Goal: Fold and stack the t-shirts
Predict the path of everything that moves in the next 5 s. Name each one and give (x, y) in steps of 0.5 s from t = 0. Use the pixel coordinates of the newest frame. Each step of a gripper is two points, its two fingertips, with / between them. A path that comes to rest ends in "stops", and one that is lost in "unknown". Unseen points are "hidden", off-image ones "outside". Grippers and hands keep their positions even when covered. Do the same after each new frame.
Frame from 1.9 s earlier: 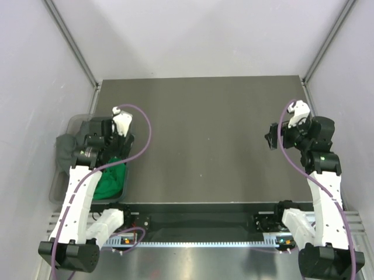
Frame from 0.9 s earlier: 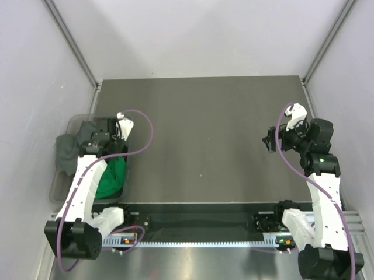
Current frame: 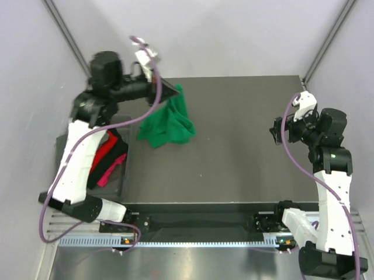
green t-shirt: (169, 123) (196, 136) (202, 140) (202, 140) (201, 140) (200, 140) (199, 140) (210, 144) (223, 150) (227, 152) (227, 152)
robot's left gripper: (179, 91)/(179, 91) (238, 110)/(240, 114) (202, 100)/(212, 109) (159, 118)/(170, 124) (152, 117)/(163, 121) (150, 116)/(161, 120) (148, 115)/(160, 119) (150, 110)/(161, 114) (150, 127)/(157, 132) (150, 134)/(156, 139) (154, 137)/(158, 140)
robot's right gripper: (271, 128)/(294, 119) (275, 132)/(298, 121) (265, 140)/(284, 127) (238, 148)/(248, 137) (236, 160)/(244, 151) (238, 159)/(240, 156) (238, 158)/(238, 158) (270, 155)/(270, 155) (292, 171)/(293, 171) (287, 172)/(295, 164) (286, 171)/(294, 164)

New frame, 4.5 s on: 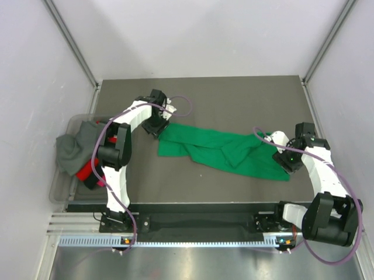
robot's left gripper: (150, 134)/(156, 139) (155, 138)/(157, 139) (157, 138)/(157, 138) (155, 139)/(155, 139) (153, 142)/(153, 142) (151, 142)/(151, 142) (151, 142)/(151, 142) (151, 142)/(151, 142) (151, 142)/(151, 142) (154, 133)/(154, 133) (155, 131)/(155, 131)
robot's right gripper: (287, 172)/(295, 164) (286, 171)/(294, 164) (282, 150)/(290, 142) (237, 138)/(239, 130) (227, 147)/(227, 140) (225, 154)/(224, 149) (223, 152)/(223, 148) (222, 152)/(222, 148) (223, 149)/(223, 149) (235, 126)/(235, 126) (242, 148)/(242, 146)

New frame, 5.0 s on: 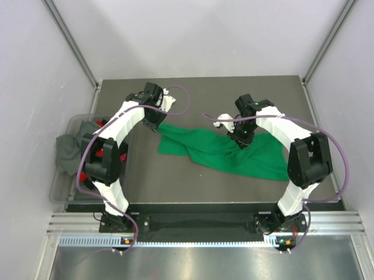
green t-shirt: (230, 152) (230, 152) (235, 140) (251, 137) (258, 150) (217, 173) (218, 154) (222, 139) (225, 135) (226, 131) (226, 129)
robot's left gripper: (155, 131)/(155, 131) (154, 132)/(154, 132) (149, 103)/(149, 103) (141, 99)/(141, 99) (114, 105)/(114, 105) (141, 100)/(141, 100) (158, 102)/(158, 102) (167, 80)/(167, 80) (183, 72)/(183, 72) (177, 69)/(177, 69) (176, 68)/(176, 68)
robot's right gripper: (242, 148)/(242, 146) (241, 140)/(241, 140) (278, 90)/(278, 90) (327, 97)/(327, 97) outside (300, 86)/(300, 86) (283, 90)/(283, 90) (283, 83)/(283, 83) (282, 85)/(282, 85) (287, 85)/(287, 85) (288, 78)/(288, 78)

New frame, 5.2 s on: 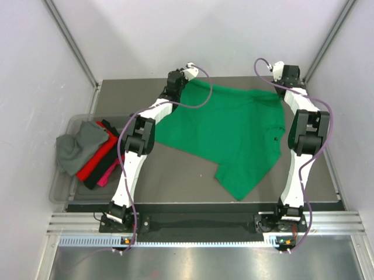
green t-shirt: (226, 130) (226, 131) (224, 136) (223, 139) stops
robot's left gripper: (176, 74)/(176, 74) (175, 78)/(175, 78) (168, 83)/(168, 83) (166, 95)/(166, 95) (159, 95)/(164, 100) (173, 84)/(176, 86) (174, 110)/(176, 112) (174, 111)/(177, 113) (173, 110)/(175, 112) (171, 111)/(173, 113) (172, 101)/(174, 103)
robot's right gripper: (285, 92)/(285, 92) (288, 93)/(288, 93) (284, 109)/(284, 109) (278, 123)/(278, 123) (273, 126)/(278, 124) (258, 128)/(262, 126) (251, 127)/(256, 124) (251, 125)/(253, 124) (252, 127)/(252, 127) (238, 130)/(242, 126) (264, 128)/(269, 126)

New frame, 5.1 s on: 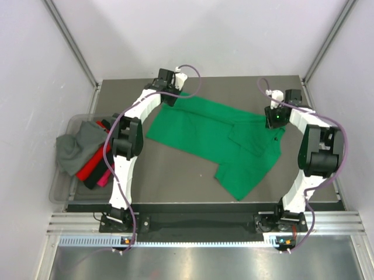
robot's left gripper: (171, 102)/(174, 103) (168, 108)/(171, 110) (168, 111)/(171, 112) (165, 107)/(168, 108) (164, 114)/(166, 115) (159, 126)/(162, 128) (156, 128)/(162, 130) (155, 126)/(161, 129) (153, 126)/(159, 129) (150, 131)/(158, 134) (150, 139)/(156, 141)
robot's right gripper: (267, 127)/(272, 125) (279, 126)/(284, 126) (282, 122)/(282, 122) (283, 121)/(287, 121) (281, 131)/(286, 128) (260, 182)/(260, 176) (254, 193)/(253, 186) (253, 194)/(251, 188) (254, 194)/(253, 188) (254, 188)/(254, 188) (254, 185)/(254, 185)

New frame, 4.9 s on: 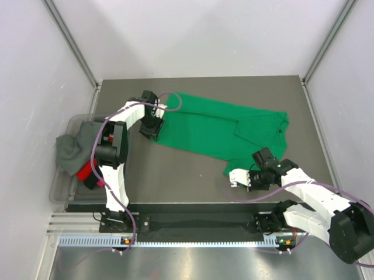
green t-shirt: (226, 134) (226, 132) (228, 128) (227, 123) stops
robot's left gripper: (150, 139)/(156, 141) (154, 140)/(154, 140) (157, 117)/(157, 117) (163, 112)/(163, 112) (166, 104)/(166, 104) (161, 98)/(168, 101) (160, 101)/(168, 105) (164, 112)/(172, 115) (164, 112)/(172, 115) (163, 114)/(170, 117) (162, 114)/(169, 117)
robot's right gripper: (254, 185)/(254, 185) (254, 179)/(254, 179) (274, 150)/(274, 150) (275, 129)/(275, 129) (275, 118)/(275, 118) (274, 112)/(278, 110) (264, 121)/(269, 118) (256, 127)/(259, 125) (251, 124)/(253, 123) (254, 102)/(256, 100) (253, 120)/(256, 119)

